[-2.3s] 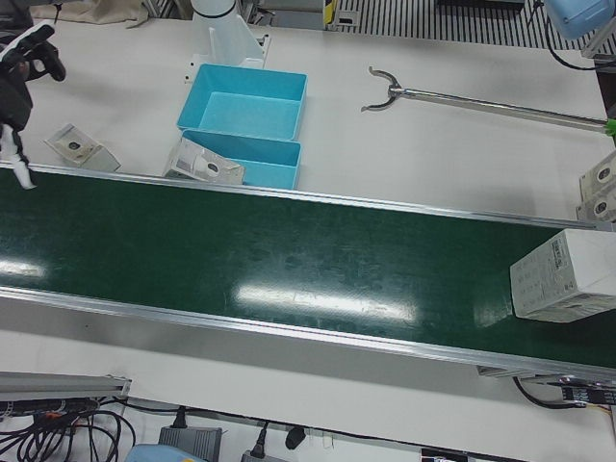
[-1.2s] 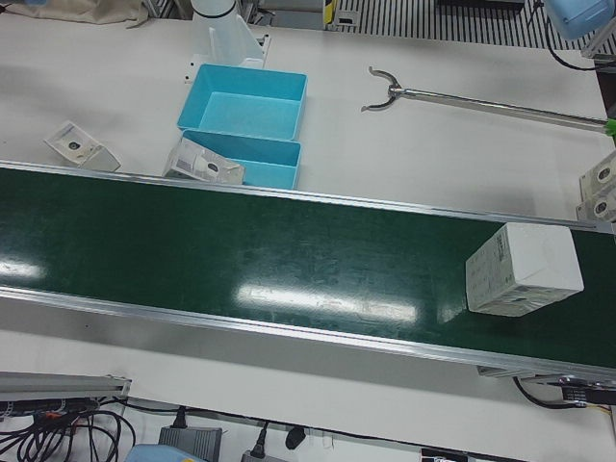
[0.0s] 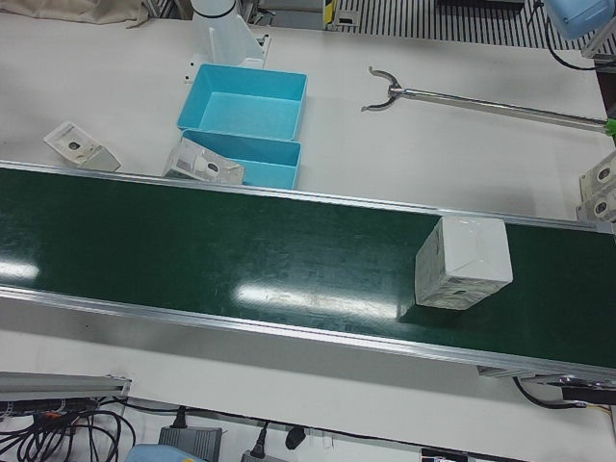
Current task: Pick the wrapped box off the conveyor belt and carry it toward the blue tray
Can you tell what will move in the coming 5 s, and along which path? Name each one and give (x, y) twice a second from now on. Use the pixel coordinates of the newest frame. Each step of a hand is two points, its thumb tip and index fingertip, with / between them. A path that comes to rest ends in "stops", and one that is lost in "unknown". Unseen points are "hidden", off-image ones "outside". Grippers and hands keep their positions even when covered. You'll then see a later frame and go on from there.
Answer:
white plastic-wrapped box: (462, 262) (438, 259) (413, 256) (389, 253) (365, 251) (341, 248) (318, 245) (295, 242) (272, 240) (250, 237) (228, 235)

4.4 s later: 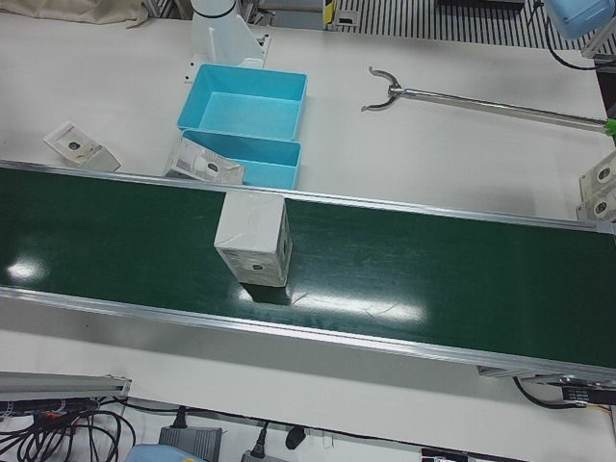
white plastic-wrapped box: (254, 238) (232, 235) (210, 232) (188, 230) (167, 228) (145, 226) (124, 223) (103, 220) (83, 218) (63, 215) (44, 213)

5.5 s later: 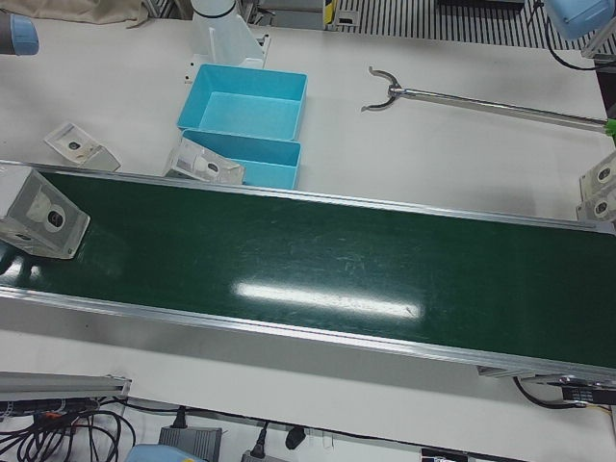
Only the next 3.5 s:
white plastic-wrapped box: (25, 211) (11, 207) (24, 164) (45, 111) (65, 59) (132, 44) (194, 81) (240, 118)
white plastic-wrapped box: hidden hidden hidden hidden (614, 294) (613, 287) (601, 282) (590, 278)
black and white robot hand: outside outside outside outside (12, 5)/(60, 67) (90, 3)/(135, 65) (141, 3)/(165, 74) (173, 5)/(176, 83)

